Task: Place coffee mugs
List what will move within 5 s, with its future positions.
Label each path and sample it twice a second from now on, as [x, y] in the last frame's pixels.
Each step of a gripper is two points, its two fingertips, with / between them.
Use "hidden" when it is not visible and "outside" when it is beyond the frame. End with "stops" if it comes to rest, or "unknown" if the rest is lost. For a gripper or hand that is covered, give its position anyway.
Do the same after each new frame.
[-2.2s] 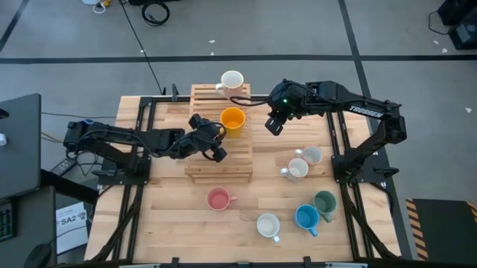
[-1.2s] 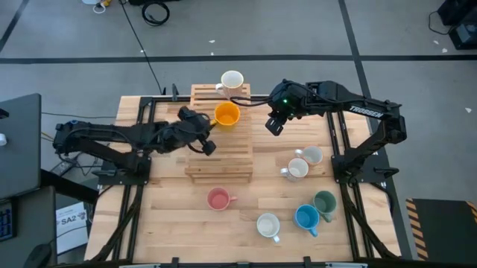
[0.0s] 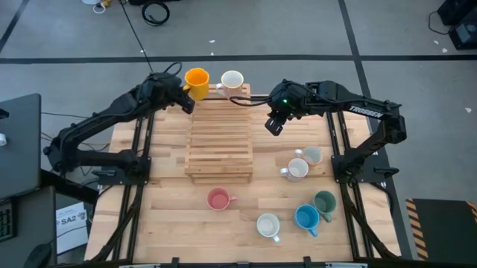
robot's left gripper: [188, 89]/[189, 90] [196, 90]/[198, 91] [195, 90]/[197, 91] [195, 90]/[197, 92] [194, 90]/[199, 94] [193, 89]/[199, 94] [192, 94]/[197, 99] [201, 114]/[205, 120] [206, 128]/[209, 135] [207, 131]/[210, 138] [207, 131]/[210, 138]
robot's right gripper: [268, 115]/[271, 111] [268, 115]/[271, 111] [268, 116]/[271, 111] [268, 116]/[271, 111] [268, 116]/[271, 111] [268, 116]/[271, 111] [268, 117]/[271, 112] [268, 134]/[271, 128] [288, 137]/[291, 132] [290, 143]/[293, 138] [290, 149]/[293, 144]

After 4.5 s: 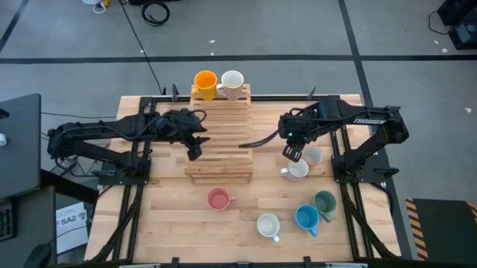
white mug with dark zigzag pattern: [296, 170] [296, 170] [296, 170] [296, 170] [296, 170] [296, 170] [294, 169] [288, 164] [280, 149] [265, 139] [251, 137]
robot's left gripper: [207, 131]/[210, 138] [207, 131]/[210, 138] [207, 131]/[210, 138] [207, 131]/[210, 138] [207, 131]/[210, 138] [207, 131]/[210, 138] [207, 131]/[210, 138] [207, 131]/[210, 138] [208, 131]/[210, 138] [221, 124]/[223, 132] [228, 129]/[229, 139]
robot's right gripper: [290, 143]/[293, 138] [290, 149]/[293, 144] [294, 164]/[295, 158] [295, 161]/[294, 156] [295, 164]/[295, 158] [294, 164]/[294, 159] [293, 162]/[293, 161] [288, 158]/[288, 158] [284, 139]/[284, 139] [264, 127]/[264, 126] [254, 122]/[254, 121]

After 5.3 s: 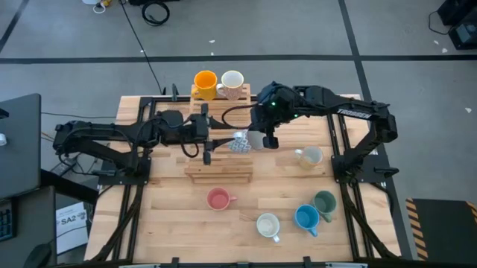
white mug with dark zigzag pattern: [247, 141] [246, 141] [246, 141] [245, 141] [242, 141] [239, 141] [235, 143] [231, 141] [230, 132] [228, 122] [227, 112]
robot's left gripper: [234, 129]/[235, 139] [237, 132]/[237, 141] [236, 131]/[237, 138] [236, 133]/[237, 137] [236, 133]/[236, 137] [236, 133]/[236, 136] [234, 129]/[235, 132] [234, 128]/[234, 130] [223, 110]/[224, 112] [218, 101]/[219, 102] [219, 95]/[220, 97]
robot's right gripper: [249, 130]/[249, 129] [247, 131]/[247, 130] [247, 131]/[247, 131] [247, 131]/[247, 130] [248, 131]/[247, 128] [250, 127]/[250, 120] [261, 130]/[262, 123] [264, 132]/[267, 127] [255, 129]/[259, 126] [243, 116]/[246, 115] [237, 111]/[240, 112]

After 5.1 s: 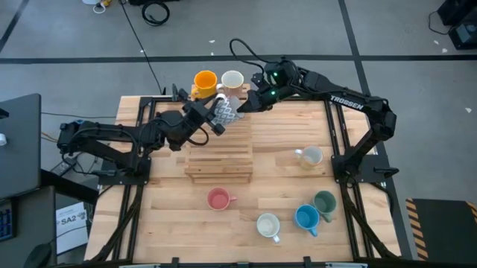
white mug with dark zigzag pattern: [227, 110] [226, 109] [227, 106] [232, 107] [235, 104] [238, 102] [241, 99] [242, 101] [242, 104] stops
robot's left gripper: [218, 94]/[220, 95] [217, 92]/[219, 94] [218, 94]/[219, 96] [222, 105]/[225, 109] [222, 110]/[225, 114] [220, 113]/[223, 117] [218, 117]/[221, 121] [218, 118]/[220, 122] [218, 117]/[220, 121] [224, 113]/[228, 120] [230, 108]/[235, 116]
robot's right gripper: [237, 112]/[240, 113] [237, 113]/[239, 113] [238, 108]/[238, 108] [243, 104]/[243, 104] [246, 106]/[246, 106] [255, 100]/[255, 100] [251, 94]/[251, 94] [248, 100]/[249, 100] stops

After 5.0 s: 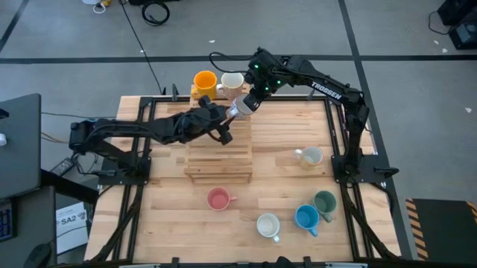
white mug with dark zigzag pattern: [242, 106] [242, 106] [242, 106] [242, 106] [241, 105] [240, 105] [239, 105] [235, 106] stops
robot's left gripper: [230, 108]/[235, 116] [231, 109]/[234, 114] [231, 110]/[233, 113] [231, 110]/[233, 113] [231, 110]/[232, 113] [228, 109]/[230, 112] [228, 109]/[231, 112] [225, 108]/[228, 111] [221, 112]/[223, 115] [221, 112]/[224, 115] [220, 109]/[223, 112]
robot's right gripper: [249, 100]/[249, 100] [249, 100]/[249, 100] [248, 101]/[249, 100] [247, 102]/[248, 99] [248, 99]/[251, 96] [251, 91]/[254, 87] stops

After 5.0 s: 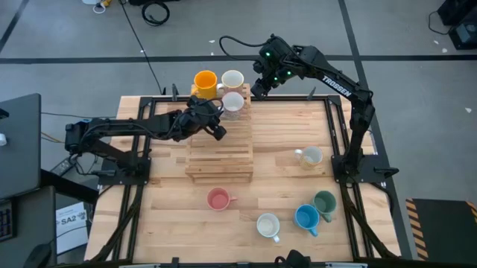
robot's left gripper: [220, 109]/[223, 112] [218, 106]/[225, 113] [219, 107]/[225, 115] [221, 127]/[225, 136] [219, 144]/[221, 155] stops
robot's right gripper: [253, 90]/[257, 86] [254, 90]/[257, 86] [254, 91]/[257, 87] [261, 101]/[264, 98] [268, 122]/[270, 117] [285, 121]/[288, 116] [315, 137]/[320, 134] [320, 148]/[325, 145] [319, 152]/[324, 149] [315, 155]/[320, 153] [315, 157]/[318, 155]

